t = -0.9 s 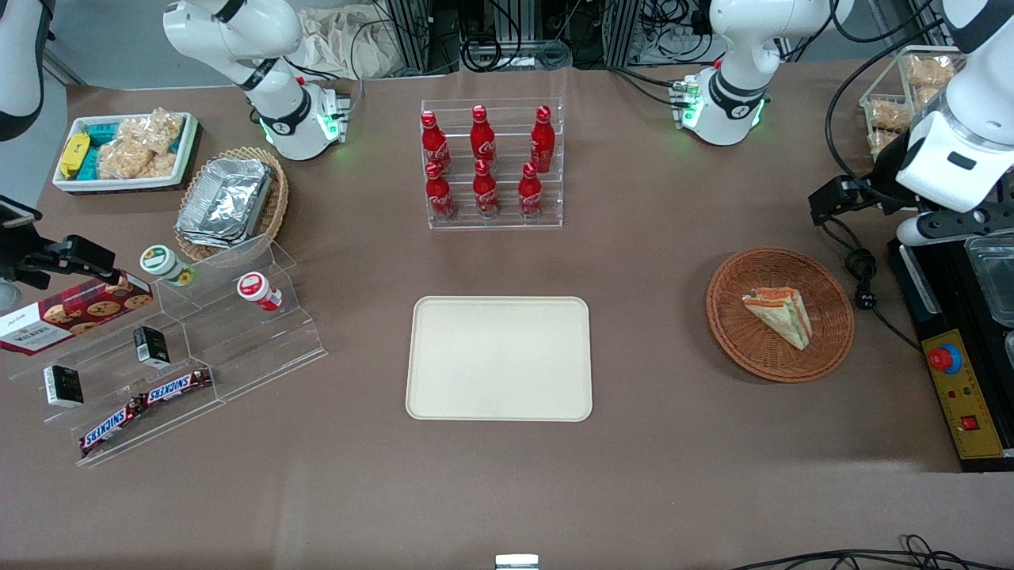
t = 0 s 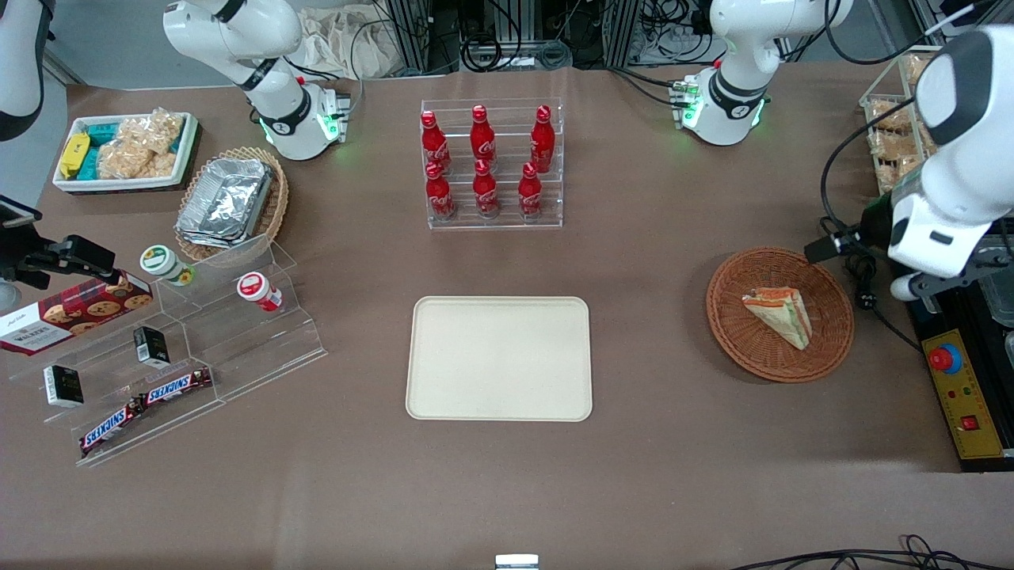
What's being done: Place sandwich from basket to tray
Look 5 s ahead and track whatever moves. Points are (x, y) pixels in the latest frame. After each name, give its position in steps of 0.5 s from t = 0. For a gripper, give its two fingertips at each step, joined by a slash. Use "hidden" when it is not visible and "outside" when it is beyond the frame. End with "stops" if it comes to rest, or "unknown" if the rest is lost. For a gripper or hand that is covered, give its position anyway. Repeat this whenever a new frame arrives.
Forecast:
triangular sandwich: (781, 314) (781, 314) (781, 314) (766, 308) (749, 302) (731, 296) (681, 309) (622, 328) (566, 345) stops
right gripper: (887, 291)/(913, 291) (838, 307)/(859, 299) (788, 322)/(806, 306) (763, 317)/(781, 303) (743, 308)/(763, 298) (723, 299)/(744, 292) (672, 313)/(693, 308) (613, 332)/(633, 330) (556, 350)/(577, 350) (553, 348)/(580, 350) (665, 313)/(692, 314)

